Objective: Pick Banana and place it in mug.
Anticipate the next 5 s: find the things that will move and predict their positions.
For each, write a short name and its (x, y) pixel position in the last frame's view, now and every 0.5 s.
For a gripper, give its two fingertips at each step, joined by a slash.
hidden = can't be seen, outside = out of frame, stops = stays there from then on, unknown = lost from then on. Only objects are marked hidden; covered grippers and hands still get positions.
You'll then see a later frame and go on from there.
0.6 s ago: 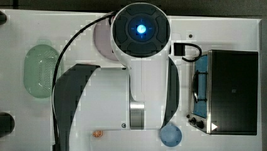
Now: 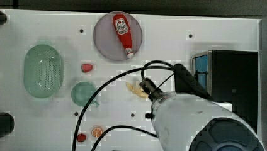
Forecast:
peeled yellow banana: (138, 90) (138, 90) (138, 90) (138, 90) (138, 90) (139, 90) hidden (147, 91) hidden (82, 98) hidden
gripper: (170, 114)/(149, 89) (159, 98)/(141, 82) (151, 103)/(133, 97) (154, 92)/(137, 90) (149, 95)/(136, 94) (145, 92)/(138, 91) (153, 90)/(144, 89) (154, 96)/(144, 95) (122, 101)/(112, 100) (75, 108)/(67, 107) (81, 97)/(73, 94)

